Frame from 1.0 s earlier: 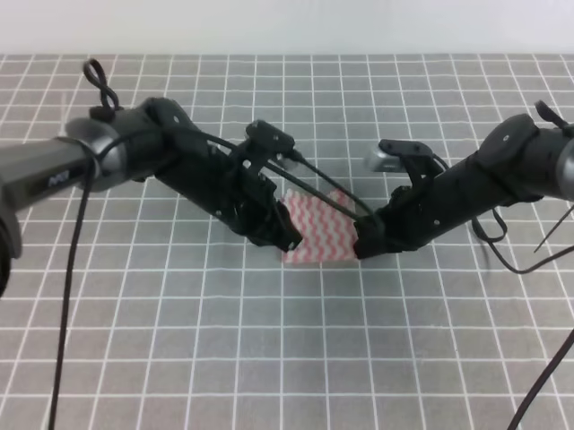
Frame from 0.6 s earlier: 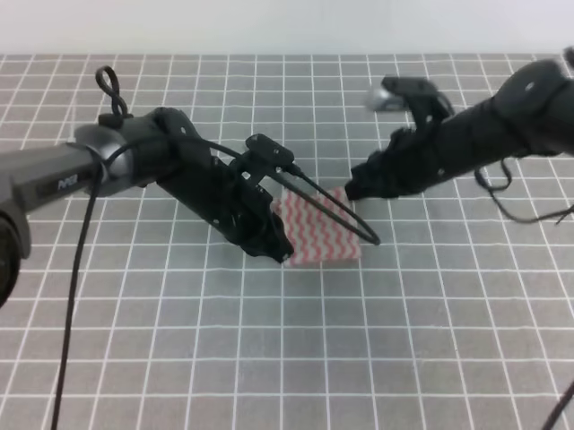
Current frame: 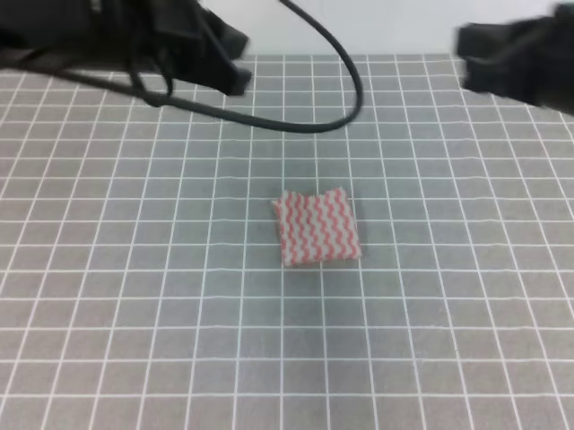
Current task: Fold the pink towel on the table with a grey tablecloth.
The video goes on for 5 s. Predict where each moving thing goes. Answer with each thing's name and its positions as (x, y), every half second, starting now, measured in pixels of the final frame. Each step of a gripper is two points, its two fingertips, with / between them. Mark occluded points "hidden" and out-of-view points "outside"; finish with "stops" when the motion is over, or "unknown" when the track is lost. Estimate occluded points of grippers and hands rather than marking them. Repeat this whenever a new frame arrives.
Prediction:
left gripper: (247, 41)/(247, 83) (121, 86)/(128, 166) (31, 255)/(27, 367) outside outside outside outside outside outside outside outside
right gripper: (459, 40)/(465, 79) outside outside outside outside (560, 218)/(546, 241) outside outside outside outside outside

